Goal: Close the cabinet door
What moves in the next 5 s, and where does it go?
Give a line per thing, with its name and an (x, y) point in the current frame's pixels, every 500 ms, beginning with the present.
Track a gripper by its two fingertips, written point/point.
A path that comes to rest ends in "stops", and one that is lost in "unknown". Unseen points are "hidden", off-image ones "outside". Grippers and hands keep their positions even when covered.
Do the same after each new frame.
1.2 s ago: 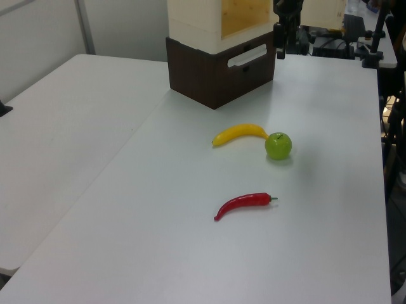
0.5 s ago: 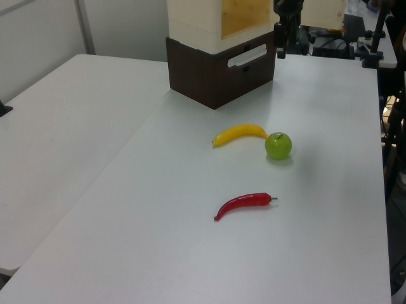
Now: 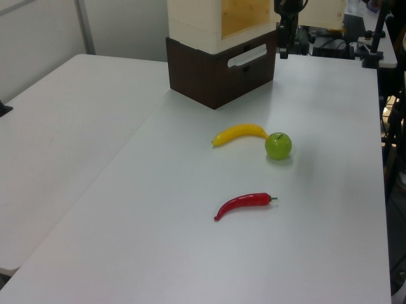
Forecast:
light wooden cabinet door: (308, 11) (308, 11) (308, 11) (308, 11) (308, 11) (308, 11) (306, 12) (293, 14) (263, 17) (249, 15) (249, 15)
gripper: (291, 48)/(285, 58) (288, 54)/(288, 54) (293, 28)/(293, 28) outside outside outside outside outside outside (257, 11)/(257, 11) (245, 35)/(245, 35)

